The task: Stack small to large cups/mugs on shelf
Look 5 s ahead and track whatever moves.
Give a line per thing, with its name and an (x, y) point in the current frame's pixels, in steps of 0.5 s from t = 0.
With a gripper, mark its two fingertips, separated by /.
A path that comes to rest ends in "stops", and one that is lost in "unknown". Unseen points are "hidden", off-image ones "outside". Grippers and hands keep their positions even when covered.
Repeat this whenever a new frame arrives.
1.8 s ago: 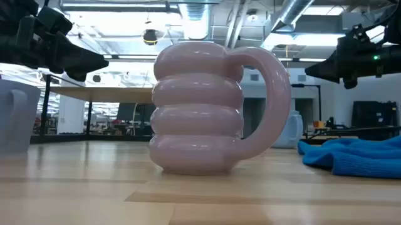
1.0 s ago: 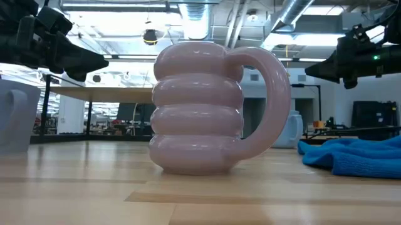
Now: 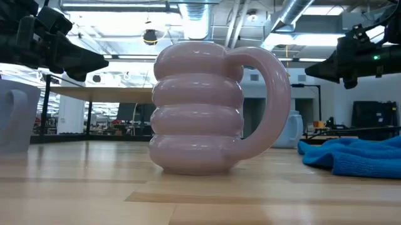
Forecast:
robot's left gripper: (108, 64)/(104, 60) (108, 64)/(104, 60) (108, 64)/(104, 60) (108, 64)/(104, 60) (108, 64)/(104, 60) (108, 64)/(104, 60) (108, 64)/(104, 60) (108, 64)/(104, 60) (109, 63)/(104, 59) (109, 46)/(104, 42) (109, 29)/(105, 24)

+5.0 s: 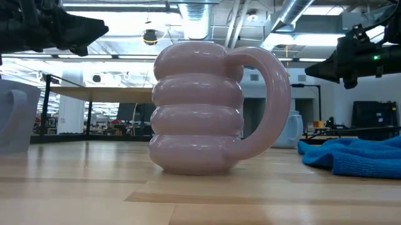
robot's left gripper: (109, 29)/(105, 24) (110, 35)/(106, 31) (111, 47)/(107, 41) (110, 37)/(106, 33) (117, 49)/(114, 46) (123, 55)/(120, 52) (132, 42)/(128, 39) (146, 43)/(140, 36) (170, 20)/(165, 6) (179, 3)/outside (180, 3)/outside

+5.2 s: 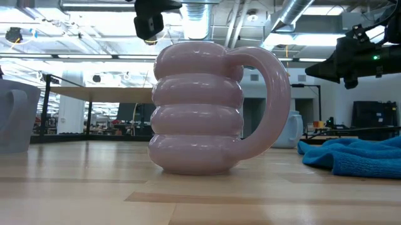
pink ribbed mug: (212, 108) (212, 108) (212, 108) (212, 108) (212, 108) (212, 108) (212, 108) (212, 108) (210, 108) (198, 106) (194, 104)
robot's left gripper: (181, 4)/outside outside (168, 19)/outside (167, 34)/(170, 16) (180, 48)/(182, 23) (211, 30)/outside (208, 36)/(213, 3) (193, 64)/(200, 40) (177, 108)/(184, 95) (185, 105)/(187, 100) (187, 105)/(188, 104)

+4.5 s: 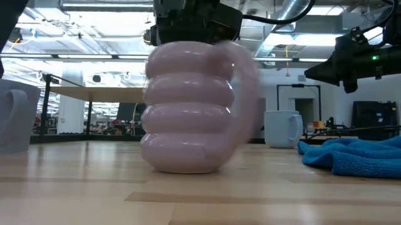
pink ribbed mug: (198, 106) (194, 104) (189, 103) (186, 101) (186, 102) (186, 104) (187, 102) (185, 102) (178, 104) (159, 94) (162, 48)
robot's left gripper: (185, 105)/(187, 100) (187, 105)/(188, 104) (188, 105)/(188, 104) (189, 105)/(189, 103) (192, 105)/(192, 102) (192, 105)/(192, 102) (190, 104)/(190, 104) (188, 105)/(188, 104) (181, 107)/(181, 106) (163, 86)/(163, 86) (165, 43)/(165, 43)

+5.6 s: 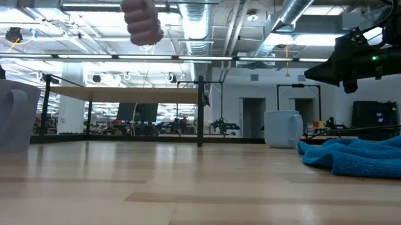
pink ribbed mug: (142, 19) (128, 37) (110, 47) (86, 69) (94, 71) (99, 72) (102, 72) (102, 71) (105, 72) (108, 72) (110, 72)
robot's left gripper: (142, 18)/(142, 18) (129, 33)/(129, 33) (113, 44)/(113, 44) (94, 67)/(94, 67) (103, 68)/(103, 68) (110, 68)/(109, 68) (110, 73)/(110, 73) (109, 78)/(108, 78) (114, 77)/(113, 77) (116, 75)/(115, 75) (118, 75)/(117, 75)

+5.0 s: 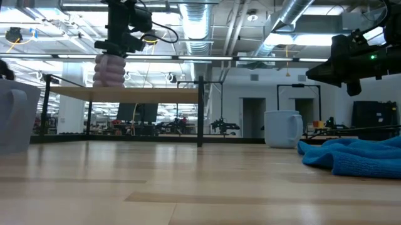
robot's left gripper: (118, 75)/(117, 75) (118, 75)/(117, 75) (120, 75)/(118, 75) (119, 75)/(116, 76) (119, 75)/(116, 75) (130, 53)/(129, 53) (137, 50)/(135, 48) (131, 51)/(129, 49) (138, 49)/(136, 46) (142, 57)/(140, 54) (133, 58)/(131, 56)

